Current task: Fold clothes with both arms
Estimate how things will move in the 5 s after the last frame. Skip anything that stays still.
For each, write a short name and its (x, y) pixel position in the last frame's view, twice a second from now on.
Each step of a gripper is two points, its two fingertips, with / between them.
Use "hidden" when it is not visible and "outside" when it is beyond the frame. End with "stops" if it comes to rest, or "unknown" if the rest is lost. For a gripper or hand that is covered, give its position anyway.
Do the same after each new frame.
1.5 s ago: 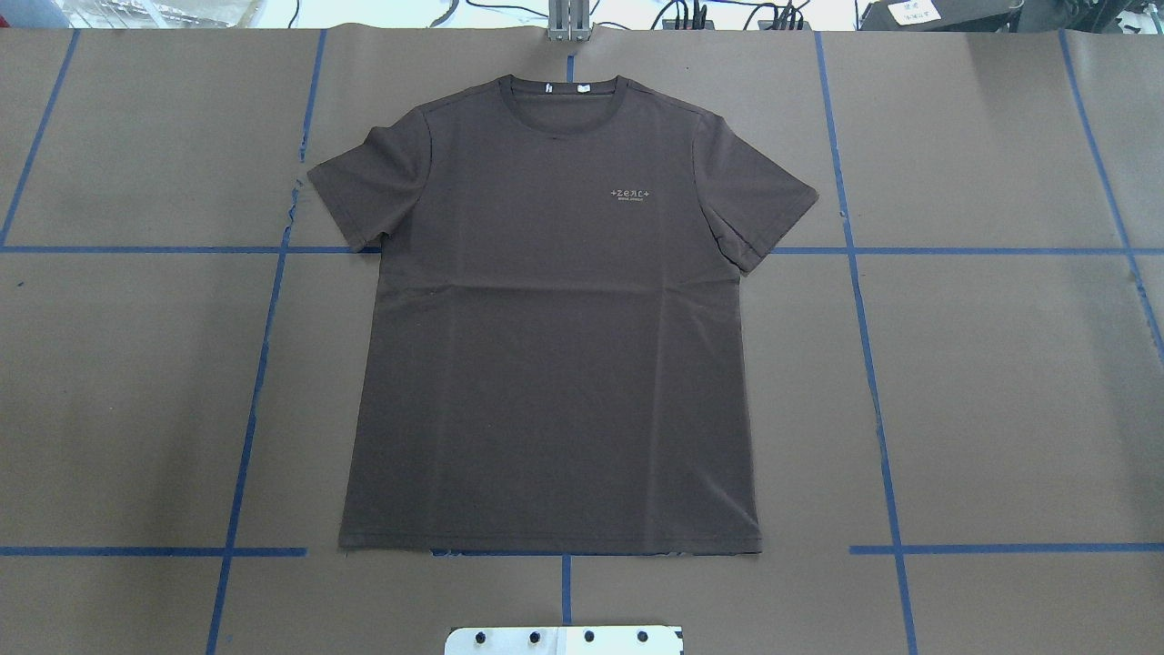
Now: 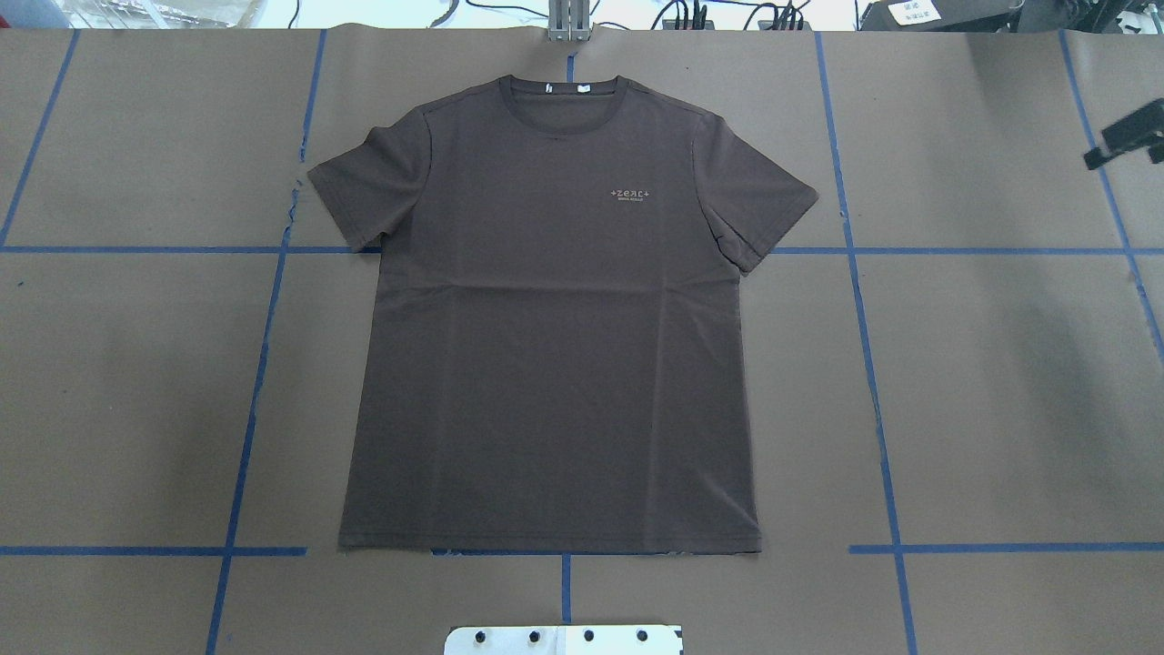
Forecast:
robot's right gripper: (980, 141)/(1039, 139) (819, 133)/(877, 133) (784, 180)/(841, 178) (784, 190)/(841, 188) (780, 195)/(836, 193) (787, 199)/(825, 197) (795, 195)/(800, 195) (771, 174)/(772, 173) (688, 152)/(689, 152) (640, 172)/(641, 172) (623, 175)/(640, 172)

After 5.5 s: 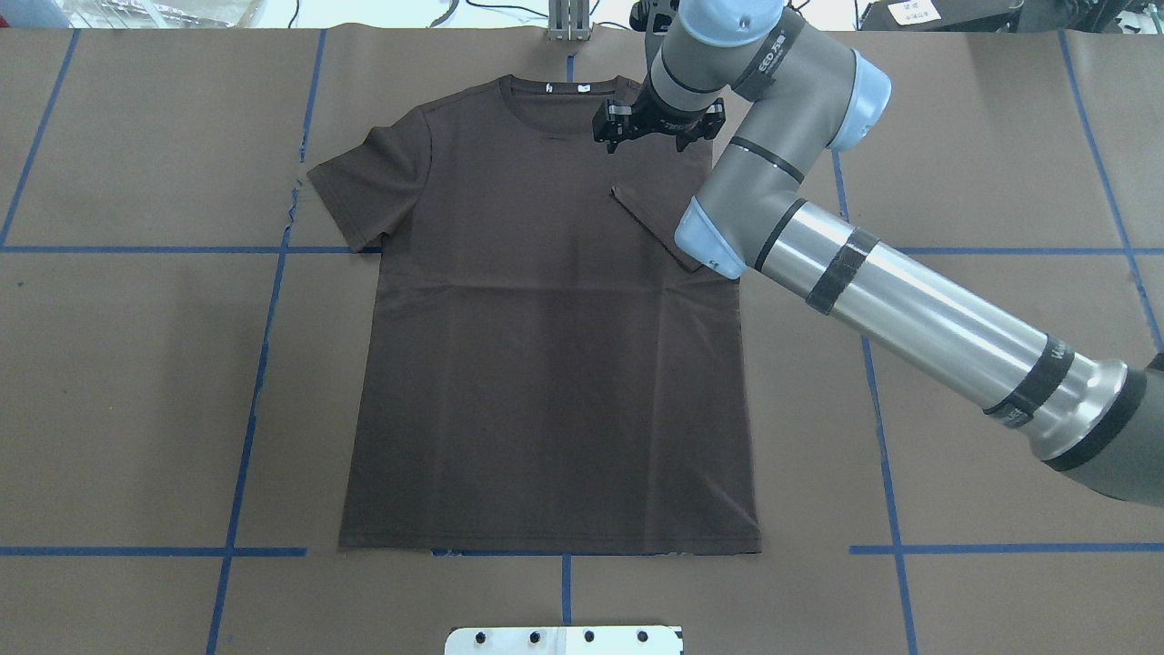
robot's left gripper: outside (77, 127)/(140, 130) (222, 157)/(285, 154) (281, 157)/(340, 154) (296, 162)/(352, 160) (296, 168)/(351, 166) (298, 169)/(349, 168) (310, 169)/(342, 168) (327, 167)/(332, 167) (362, 151)/(364, 151) (471, 125)/(473, 124)
robot's right gripper: (616, 149)/(674, 148) (701, 161)/(771, 158) (787, 190)/(860, 186) (802, 200)/(873, 197) stops

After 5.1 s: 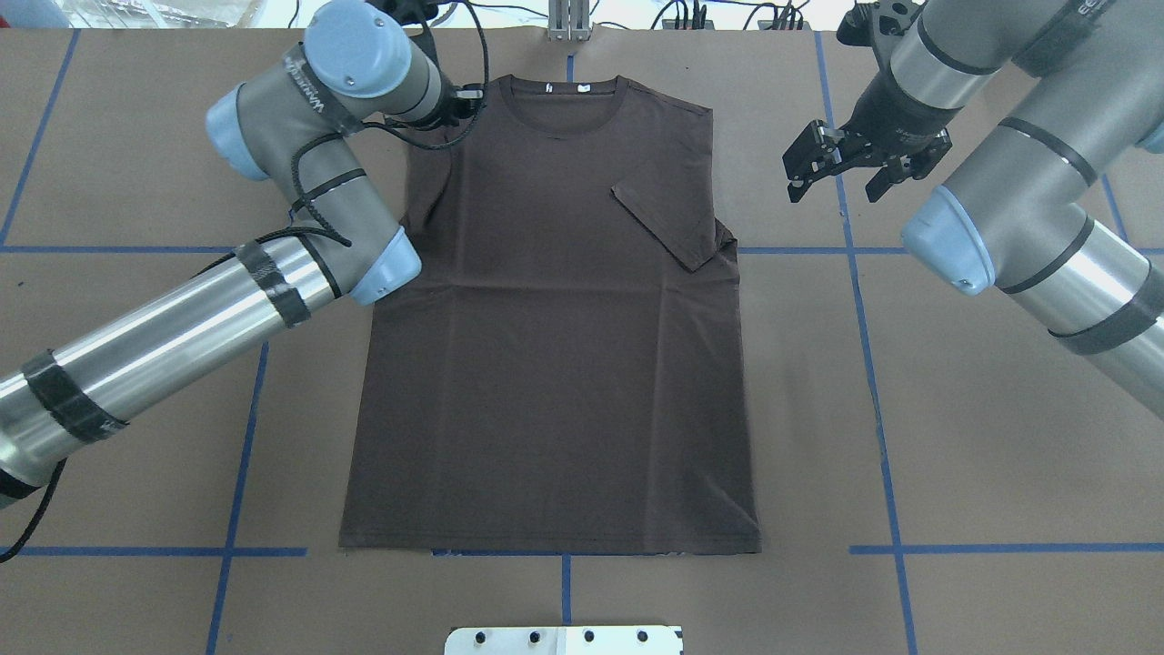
robot's left gripper: (484, 131)/(485, 131) (496, 167)/(513, 163) (472, 186)/(531, 176) (385, 221)/(453, 218) (344, 245)/(413, 244) stops
robot's right gripper: (794, 198)/(866, 197) (794, 202)/(865, 201) (790, 215)/(862, 220) (764, 334)/(833, 347) (701, 472)/(770, 487) (714, 513)/(783, 527) (717, 526)/(786, 538) (714, 541)/(781, 553) (728, 548)/(769, 555) (736, 550)/(755, 553) (739, 551)/(741, 552)

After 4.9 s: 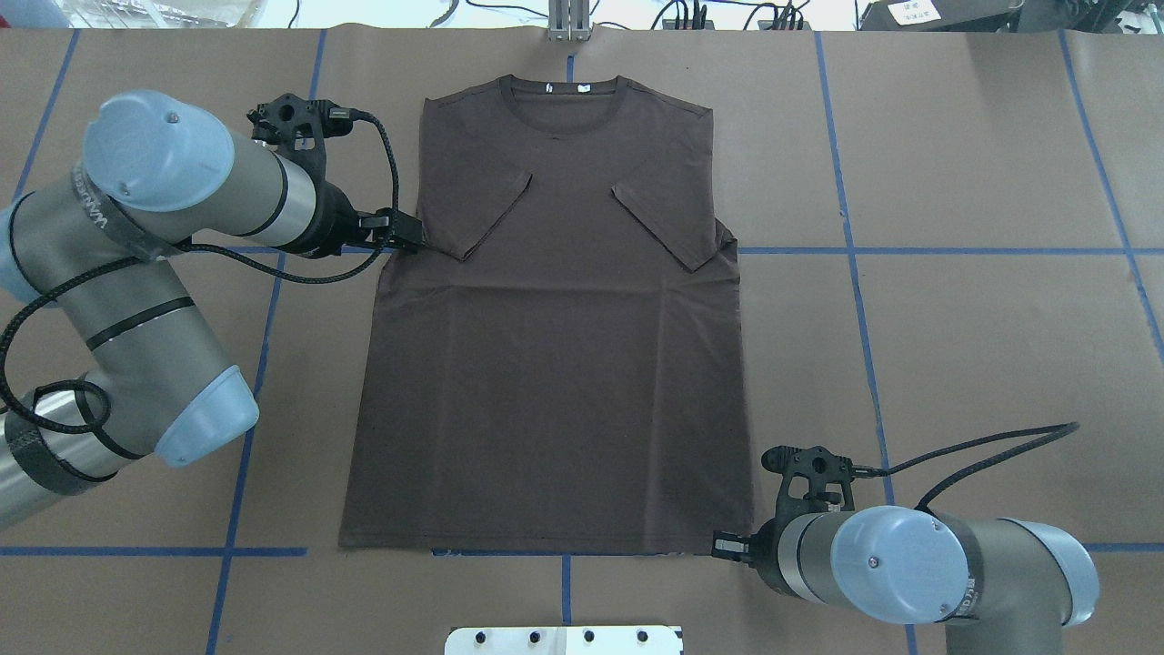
dark brown T-shirt: (557, 327) (557, 327) (557, 327) (557, 327) (557, 327) (557, 327) (557, 327) (556, 334) (554, 388) (552, 418) (548, 353)
robot's left gripper: (342, 248)/(412, 247) (272, 331)/(342, 314) (287, 471)/(352, 440) (329, 531)/(391, 499) (329, 537)/(386, 508) (336, 538)/(379, 516) (361, 538)/(366, 535) (367, 538)/(369, 538) (379, 649)/(381, 649) outside (345, 468)/(346, 468)
robot's right gripper: (740, 551)/(742, 552) (734, 539)/(735, 539) (732, 525)/(734, 525) (732, 521)/(734, 522) (730, 521)/(732, 522) (730, 521)/(731, 521) (730, 519)/(732, 520) (735, 518)/(737, 519) (760, 610)/(761, 610) (774, 605)/(775, 605) (748, 418)/(749, 418)

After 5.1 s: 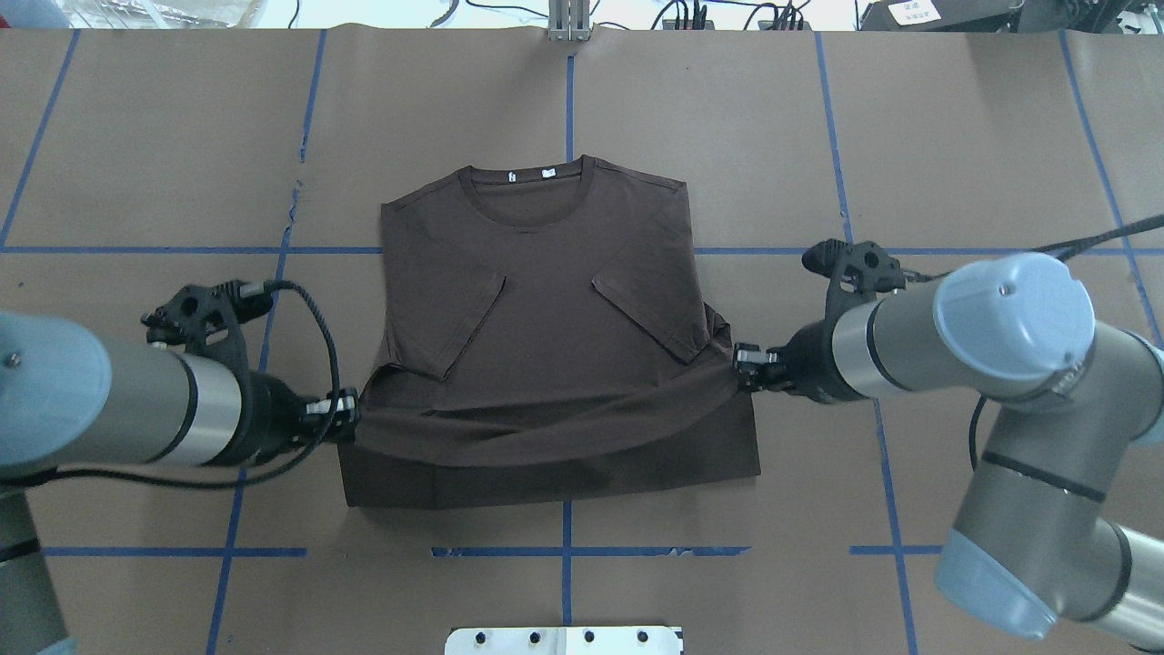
dark brown T-shirt: (547, 342) (546, 309) (542, 289) (538, 280) (537, 277) (540, 280) (540, 284) (540, 284) (540, 284) (546, 290) (574, 318)
robot's left gripper: (349, 435)/(351, 434) (337, 281)/(339, 281) (343, 229)/(344, 229) (360, 195)/(361, 194) (355, 182)/(356, 181) (355, 181)/(372, 175) (333, 185)/(393, 162) stops
robot's right gripper: (743, 387)/(745, 387) (738, 224)/(739, 225) (711, 164)/(713, 164) (687, 145)/(688, 146) (687, 141)/(689, 141) (682, 138)/(694, 143) (677, 182)/(734, 202) (703, 311)/(763, 325) (712, 342)/(747, 349) (725, 342)/(725, 342) (742, 376)/(743, 376)

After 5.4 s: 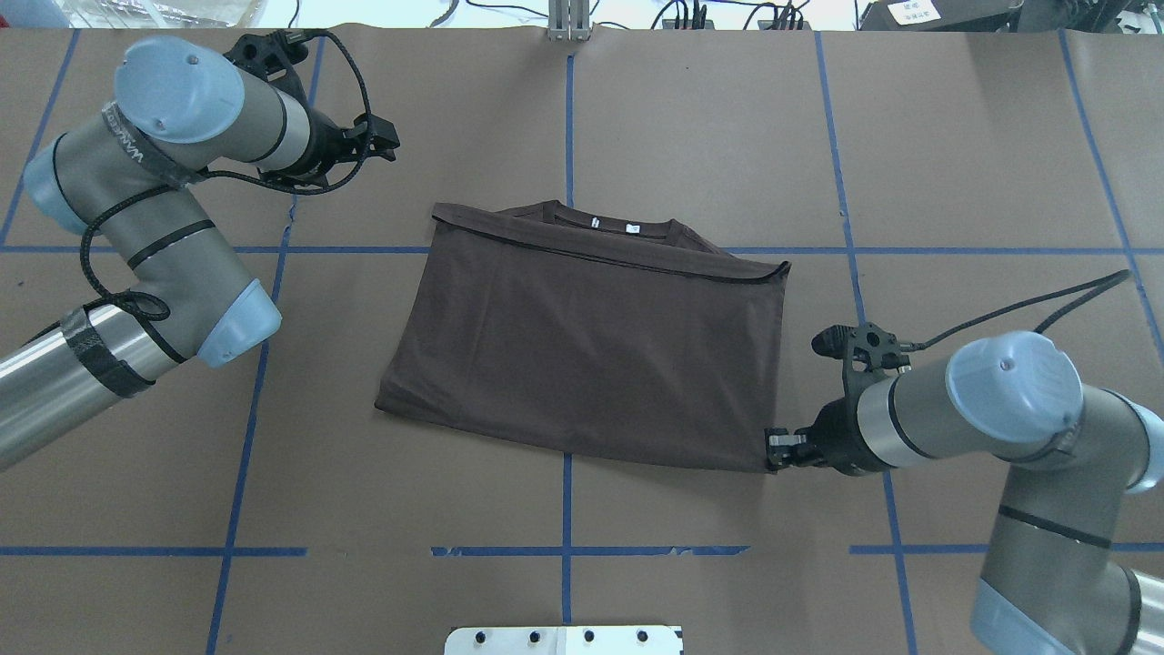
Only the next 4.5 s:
dark brown T-shirt: (595, 338) (651, 423) (664, 449) (666, 453) (666, 453) (666, 453) (666, 453) (661, 451) (628, 435) (585, 377)
robot's left gripper: (329, 179)/(391, 155) (328, 176)/(390, 152) (336, 193)/(397, 168) (389, 364)/(445, 322) (416, 484)/(465, 434) (418, 488)/(460, 444) (431, 477)/(454, 454) (441, 456)/(442, 455) (409, 377)/(411, 376) (415, 239)/(417, 238)
robot's right gripper: (771, 461)/(772, 461) (803, 609)/(804, 609) (794, 622)/(826, 618) (759, 485)/(826, 489) (751, 449)/(817, 456) (751, 445)/(818, 452) stops

